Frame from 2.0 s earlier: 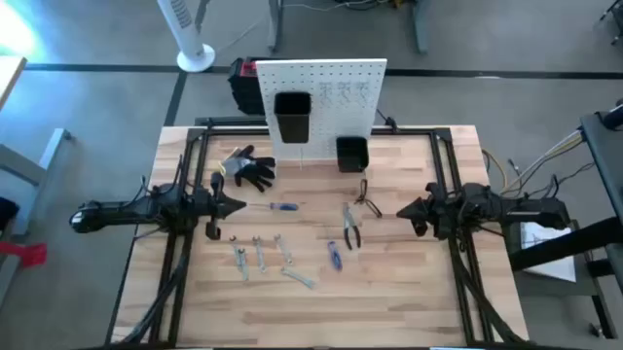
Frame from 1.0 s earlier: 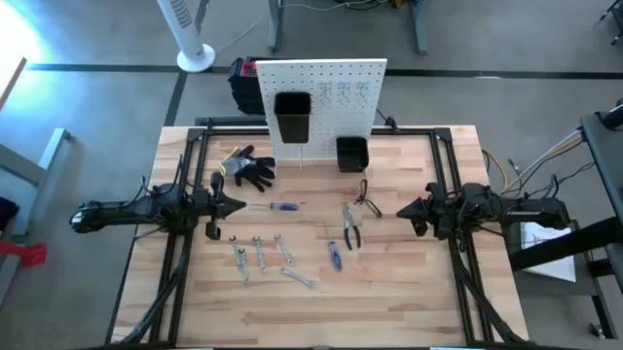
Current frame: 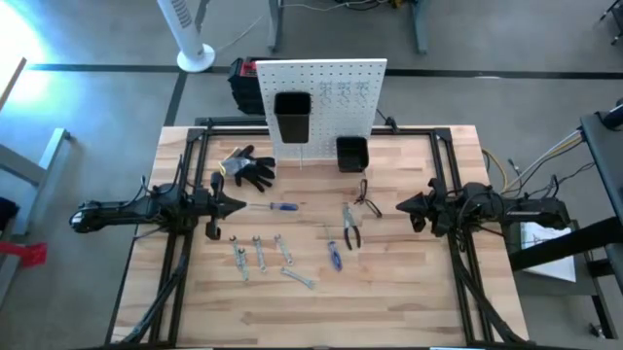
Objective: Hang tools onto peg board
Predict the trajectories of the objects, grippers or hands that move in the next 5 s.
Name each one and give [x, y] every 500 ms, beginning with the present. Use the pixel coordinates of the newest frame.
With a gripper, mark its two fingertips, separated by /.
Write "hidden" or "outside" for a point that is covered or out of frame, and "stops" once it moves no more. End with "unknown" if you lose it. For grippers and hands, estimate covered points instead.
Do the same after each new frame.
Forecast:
robot's left gripper: [246, 205]/[246, 205] [246, 203]/[246, 203] [243, 200]/[243, 200] [243, 199]/[243, 199] [243, 199]/[243, 199] [242, 196]/[242, 196] [241, 194]/[241, 194] [250, 194]/[250, 194] [284, 197]/[284, 198] [292, 205]/[293, 213] [273, 199]/[275, 207]
robot's right gripper: [397, 207]/[397, 207] [396, 207]/[396, 207] [396, 207]/[396, 207] [395, 210]/[395, 210] [398, 207]/[398, 207] [398, 203]/[398, 203] [408, 225]/[408, 225] [415, 200]/[415, 200] [385, 202]/[385, 202] [379, 210]/[381, 206] [368, 201]/[372, 196]

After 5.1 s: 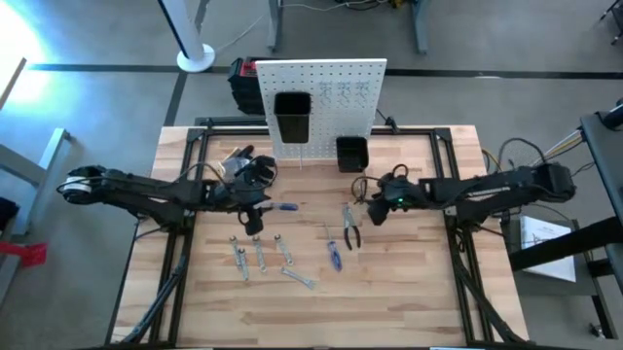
black safety glasses: [366, 198] [366, 198] [366, 198] [364, 198] [357, 197] [342, 193] [333, 191] [338, 196] [339, 204] [340, 215] [339, 215]
robot's left gripper: [270, 200]/[272, 208] [268, 196]/[269, 205] [269, 197]/[271, 205] [273, 195]/[274, 204] [273, 196]/[274, 205] [289, 201]/[288, 211] [305, 182]/[305, 191] [327, 190]/[326, 199] [319, 200]/[316, 209] [332, 197]/[323, 216] [332, 213]/[325, 222]
robot's right gripper: [367, 202]/[371, 198] [359, 207]/[365, 201] [354, 206]/[361, 201] [357, 205]/[359, 204] [358, 208]/[358, 208] [347, 209]/[347, 209] [337, 207]/[337, 207] [335, 207]/[335, 207] [342, 221]/[342, 221] [341, 228]/[341, 228] [339, 228]/[339, 228]

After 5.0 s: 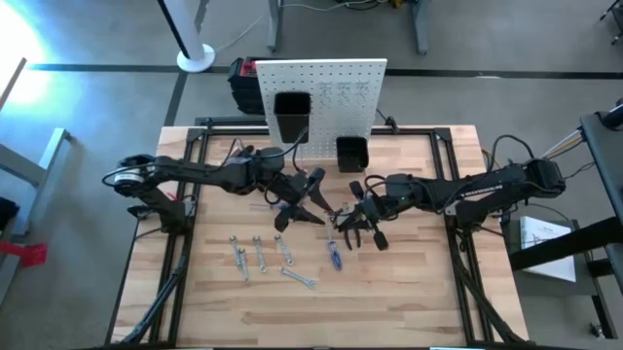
black safety glasses: [339, 215] [337, 213] [325, 191] [295, 130] [295, 115] [296, 100] [296, 92] [294, 93] [291, 88] stops
robot's left gripper: [332, 213]/[325, 222] [327, 219]/[326, 219] [323, 199]/[323, 199] [288, 125]/[288, 125] [300, 91]/[300, 91] [299, 88]/[299, 88] [296, 97]/[296, 97] [293, 93]/[293, 93] [287, 84]/[288, 85] [289, 86]/[290, 88] [286, 82]/[292, 88]
robot's right gripper: [339, 228]/[339, 228] [339, 226]/[339, 226] [342, 215]/[341, 209] [350, 203]/[351, 196] [348, 204]/[349, 198] [351, 208]/[352, 202] stops

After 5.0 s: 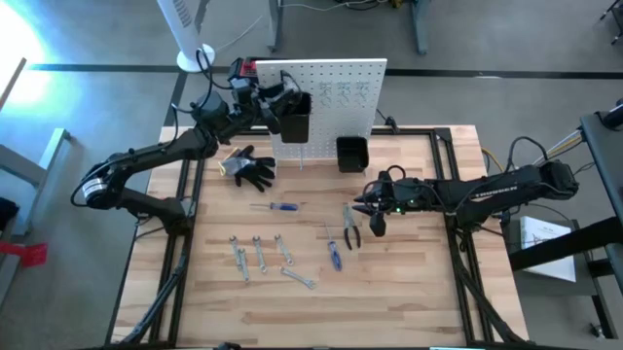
black safety glasses: [290, 89] [289, 91] [290, 95] [288, 97] [285, 97] [287, 100] stops
robot's left gripper: [286, 82]/[292, 88] [286, 81]/[293, 88] [291, 92]/[297, 100] [285, 89]/[295, 104] [283, 95]/[293, 111] [281, 94]/[290, 112] [277, 88]/[286, 107] [259, 106]/[267, 123] [267, 153]/[272, 166] [270, 167]/[275, 179] [276, 183]/[281, 199]

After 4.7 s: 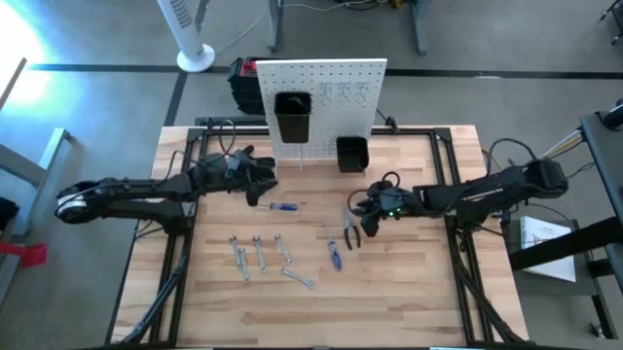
robot's left gripper: [273, 171]/[278, 183] [275, 193]/[280, 210] [273, 202]/[279, 219] [282, 204]/[288, 222] [281, 203]/[285, 221] [273, 194]/[279, 212] [272, 196]/[276, 213] [281, 194]/[284, 212] [284, 200]/[285, 217] [286, 208]/[287, 213] [284, 207]/[286, 214]
robot's right gripper: [354, 211]/[356, 206] [345, 216]/[347, 211] [330, 218]/[331, 212] [319, 210]/[321, 204] [326, 211]/[327, 205] [329, 216]/[330, 210] [329, 216]/[330, 210] [330, 219]/[331, 213] stops

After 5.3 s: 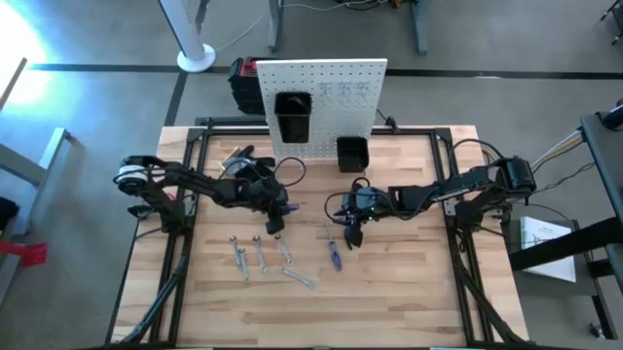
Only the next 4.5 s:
blue-handled screwdriver: [278, 206] [291, 201] [300, 206] [308, 211] [315, 214] [317, 215] [318, 216] [319, 215] [325, 210] [349, 197]
robot's left gripper: [285, 208]/[286, 213] [302, 197]/[303, 203] [300, 199]/[301, 205] [309, 205]/[309, 211] [322, 212]/[321, 218] [323, 211]/[322, 217] [323, 211]/[322, 217] [324, 210]/[322, 220] [320, 211]/[319, 221] [293, 201]/[293, 211]
robot's right gripper: [333, 221]/[334, 216] [335, 222]/[335, 220] [338, 224]/[338, 220] [332, 223]/[331, 217] [323, 217]/[323, 203] [317, 216]/[317, 205] [318, 212]/[317, 207] [318, 213]/[317, 208] [325, 206]/[326, 201] [349, 193]/[350, 188]

